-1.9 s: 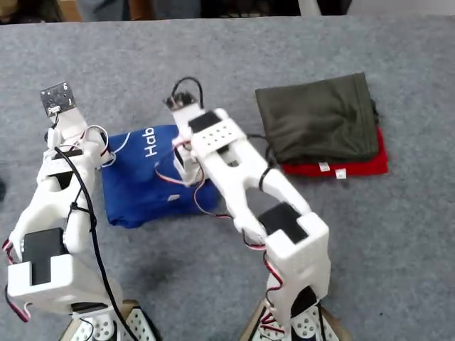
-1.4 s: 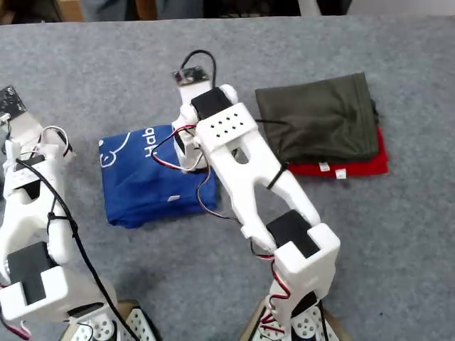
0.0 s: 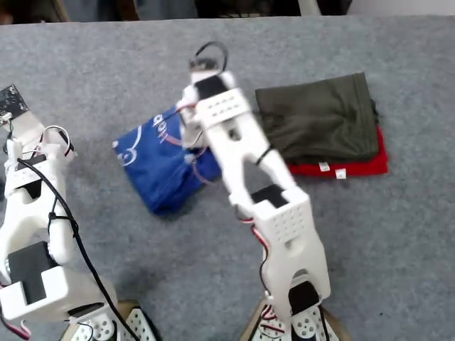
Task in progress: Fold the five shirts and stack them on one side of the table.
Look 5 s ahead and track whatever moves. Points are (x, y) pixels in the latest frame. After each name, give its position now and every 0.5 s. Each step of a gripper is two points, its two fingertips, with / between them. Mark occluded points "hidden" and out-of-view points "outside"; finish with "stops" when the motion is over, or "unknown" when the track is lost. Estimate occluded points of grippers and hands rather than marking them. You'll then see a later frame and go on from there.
blue printed shirt: (173, 156) (237, 137) (301, 118) (341, 109) (343, 114) (344, 119) stops
right gripper: (199, 148)/(207, 145) (262, 135)/(270, 134) (325, 122)/(332, 123) (359, 109)/(370, 112) (352, 100)/(370, 104) (337, 104)/(356, 107) (277, 114)/(299, 111) (276, 129)/(296, 125) (292, 128)/(307, 123) (295, 126)/(307, 123) (288, 128)/(301, 124)

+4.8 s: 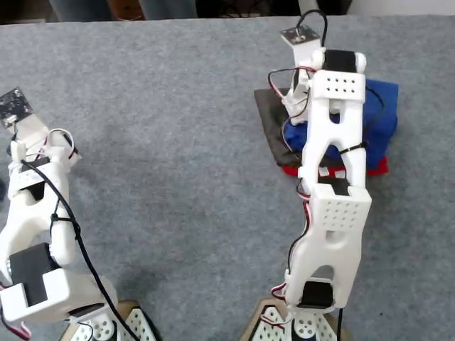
right gripper: (296, 125)/(307, 122) (276, 132)/(292, 127) (268, 136)/(287, 131) (281, 136)/(297, 132) (291, 135)/(306, 132) (294, 130)/(306, 129) (299, 132)/(310, 131) (305, 130)/(315, 129) (308, 126)/(317, 125) (309, 117)/(320, 116) (296, 101)/(316, 101)

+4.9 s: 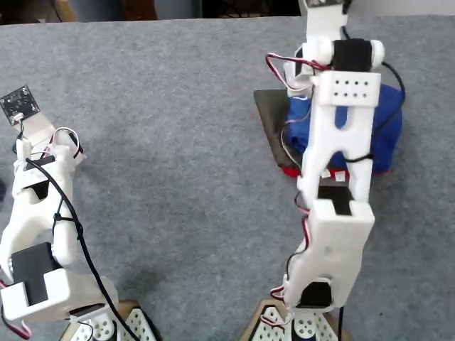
white printed shirt: hidden hidden hidden hidden hidden (2, 139) (39, 153) (87, 205) (96, 230) (96, 233) (104, 231)
left gripper: (82, 153)/(76, 157) outside outside outside outside outside (37, 142)/(33, 148) (82, 186)/(78, 192) (49, 185)/(42, 193) (49, 206)/(41, 211) (40, 213)/(31, 220)
right gripper: (297, 98)/(316, 98) (293, 115)/(313, 113) (269, 156)/(287, 150) (279, 156)/(296, 153) (291, 154)/(307, 151) (271, 186)/(286, 181) (262, 205)/(278, 200) (261, 206)/(276, 201) (258, 213)/(274, 208) (244, 218)/(259, 212) (234, 215)/(249, 208)

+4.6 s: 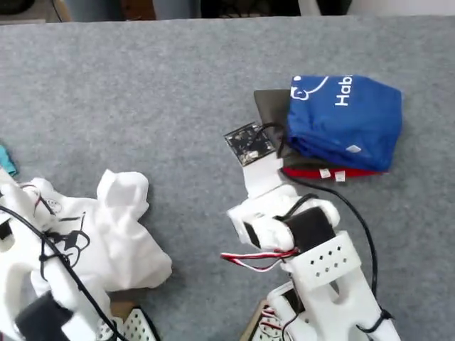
white printed shirt: (96, 233) (107, 230) (117, 228) (126, 227) (124, 231) (151, 219) (178, 207) (205, 195) (202, 195) (201, 195) (205, 220)
left gripper: (51, 212)/(44, 217) (37, 213)/(28, 220) (22, 215)/(13, 224) (13, 220)/(0, 231) (27, 240)/(3, 252) (30, 232)/(5, 246) (34, 224)/(7, 240) (37, 217)/(9, 234) (119, 163)/(88, 175) (135, 166)/(121, 170) (66, 174)/(56, 178)
right gripper: (240, 219)/(255, 212) (232, 214)/(247, 207) (224, 209)/(239, 201) (204, 211)/(220, 201) (139, 240)/(155, 227) (177, 207)/(190, 198) (214, 175)/(225, 168) (252, 142)/(259, 139) (224, 172)/(239, 164) (213, 191)/(223, 186) (216, 229)/(225, 224)

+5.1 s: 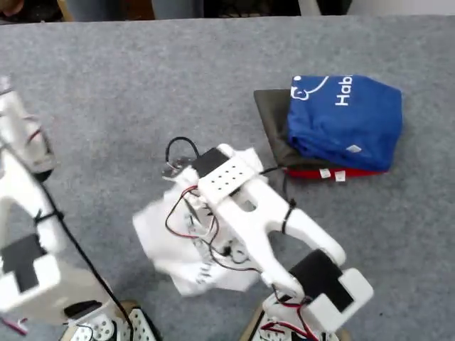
white printed shirt: (206, 226) (215, 232) (219, 229) (220, 229) (220, 229) (220, 229) (210, 223) (178, 211) (117, 206) (93, 213) (100, 214)
left gripper: (48, 175)/(38, 179) (87, 201)/(75, 204) (134, 235)/(114, 229) (160, 231)/(153, 234) (166, 229)/(160, 234) (177, 230)/(171, 236) (151, 203)/(146, 209) (88, 172)/(83, 178) outside outside outside
right gripper: (217, 238)/(227, 233) (237, 229)/(247, 222) (263, 202)/(279, 193) (265, 177)/(282, 170) (265, 175)/(282, 168) (265, 175)/(282, 168) (265, 175)/(282, 168) (265, 170)/(282, 164) (214, 180)/(232, 171) (149, 202)/(166, 188) (177, 198)/(187, 190)

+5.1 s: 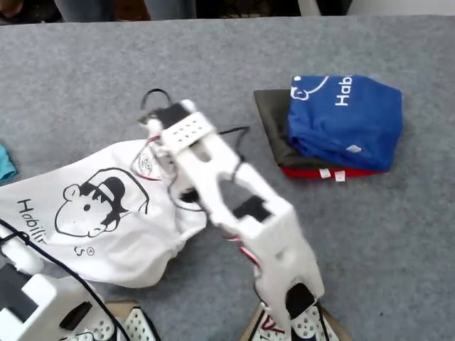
white printed shirt: (102, 215) (100, 216) (98, 217) (121, 233) (169, 243) (169, 243) (169, 243) (161, 234) (151, 229) (139, 227) (137, 226)
left gripper: outside outside outside outside outside outside (68, 196)/(47, 206) (60, 207)/(50, 213) (46, 210)/(40, 215) (20, 211)/(15, 217) (9, 217)/(1, 226)
right gripper: (186, 198)/(196, 192) (169, 202)/(182, 193) (152, 205)/(168, 195) (176, 225)/(183, 221) (233, 240)/(243, 230) (226, 193)/(243, 185) (191, 161)/(206, 153) (197, 146)/(207, 142) (202, 141)/(210, 137) (205, 145)/(213, 141) (209, 143)/(219, 139)

